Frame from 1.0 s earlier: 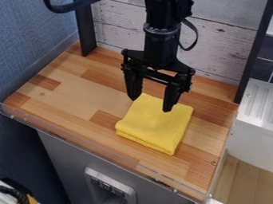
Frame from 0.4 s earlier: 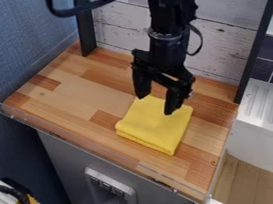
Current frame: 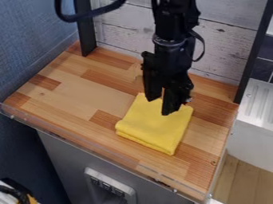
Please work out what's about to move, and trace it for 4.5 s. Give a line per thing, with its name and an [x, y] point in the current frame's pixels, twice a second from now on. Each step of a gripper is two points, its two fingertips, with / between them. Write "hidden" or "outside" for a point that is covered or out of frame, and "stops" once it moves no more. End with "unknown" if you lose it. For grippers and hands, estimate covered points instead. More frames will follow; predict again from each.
folded yellow cloth: [155, 123] [155, 123] [155, 120] [155, 112] [155, 104] [149, 98] [139, 95] [133, 92] stops
black robot gripper: [151, 101]/[165, 115] [155, 113]/[162, 120] [158, 118]/[160, 121] [157, 112]/[160, 115] [156, 107]/[160, 109] [150, 101]/[154, 102] [136, 87]/[150, 91] [121, 65]/[144, 71] [122, 52]/[147, 57] [127, 40]/[152, 46]

